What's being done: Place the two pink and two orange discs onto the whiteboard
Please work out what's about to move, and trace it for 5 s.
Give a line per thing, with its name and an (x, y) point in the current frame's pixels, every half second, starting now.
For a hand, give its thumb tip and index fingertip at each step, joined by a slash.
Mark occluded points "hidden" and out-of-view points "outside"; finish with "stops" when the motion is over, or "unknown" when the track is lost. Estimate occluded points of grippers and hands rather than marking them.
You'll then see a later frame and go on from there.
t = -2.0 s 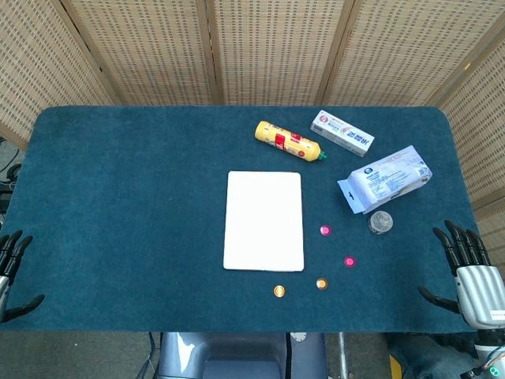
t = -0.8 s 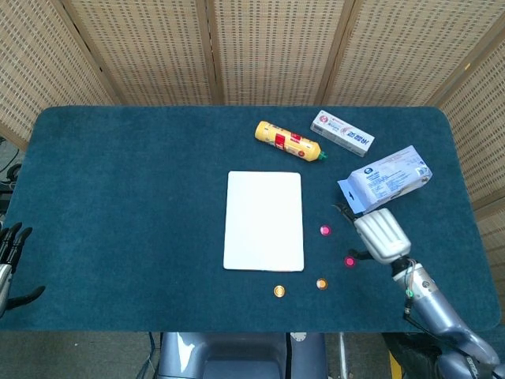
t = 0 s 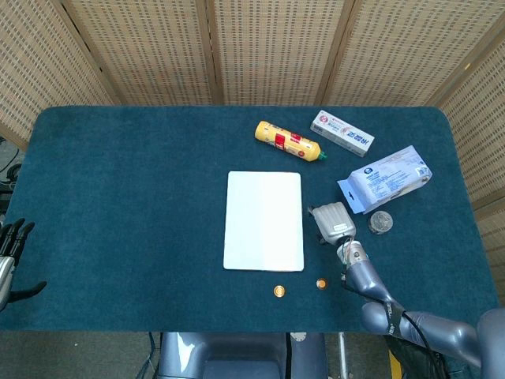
pink disc: hidden (325, 231) (325, 231) (325, 231) (317, 230) (279, 226) (247, 246) (249, 253) stops
left robot hand: (47, 283)/(34, 223) (47, 283)/(36, 224) (47, 283)/(36, 223) (47, 283)/(36, 223) (47, 283)/(36, 223) (46, 282)/(34, 223) (46, 281)/(34, 222) (47, 283)/(36, 223) (51, 284)/(41, 225) stops
right robot hand: (319, 237)/(309, 211) (325, 236)/(317, 213) (325, 235)/(321, 221) (326, 235)/(324, 225) (319, 235)/(316, 225) (282, 232)/(278, 220) (251, 252)/(245, 239) (271, 255)/(258, 223) (320, 268)/(310, 242) (342, 270)/(335, 247) (348, 268)/(342, 250)

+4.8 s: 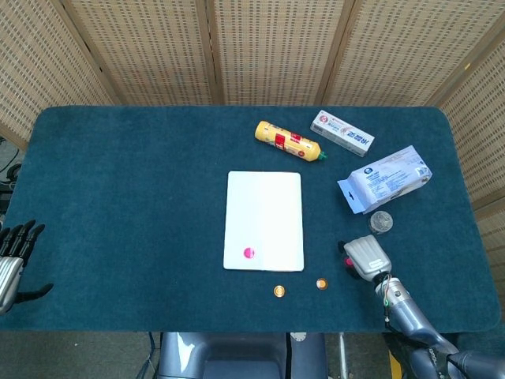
pink disc: (350, 261) (350, 261) (351, 263) (332, 253) (277, 232) (262, 233) (250, 235) stops
right robot hand: (347, 268)/(340, 248) (350, 268)/(344, 253) (352, 268)/(347, 257) (335, 261)/(329, 247) (277, 240)/(273, 226) (266, 242)/(258, 219) (267, 248)/(255, 219) (310, 273)/(299, 248) (316, 288)/(304, 266) (318, 290)/(309, 271) (321, 290)/(315, 275)

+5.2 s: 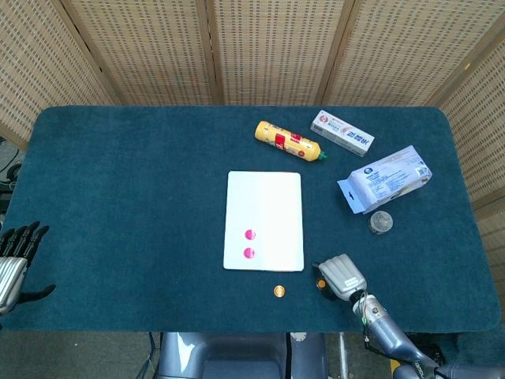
orange disc: (322, 283) (323, 284) (312, 265) (293, 243) (286, 235) stops
right robot hand: (323, 290)/(318, 276) (324, 291)/(320, 279) (314, 271)/(309, 258) (294, 250)/(291, 237) (288, 243)/(284, 228) (289, 257)/(280, 230) (288, 295)/(276, 270) (282, 298)/(273, 277) (282, 298)/(275, 284) stops

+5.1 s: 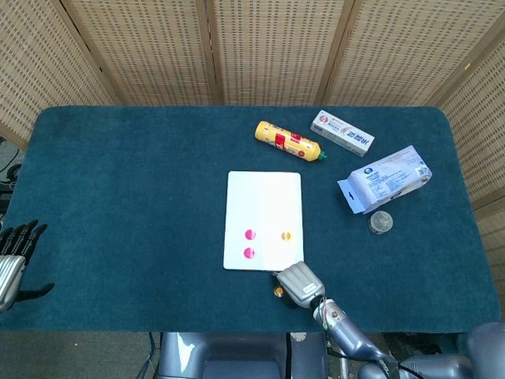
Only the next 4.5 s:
orange disc: (279, 291) (278, 295) (272, 272) (275, 255) (278, 253) stops
right robot hand: (282, 297)/(275, 285) (281, 299)/(275, 287) (275, 279)/(270, 265) (278, 261)/(274, 248) (280, 261)/(276, 247) (281, 261)/(277, 247) (282, 261)/(279, 247) (283, 262)/(278, 247) (294, 260)/(288, 238) (342, 253)/(338, 225)

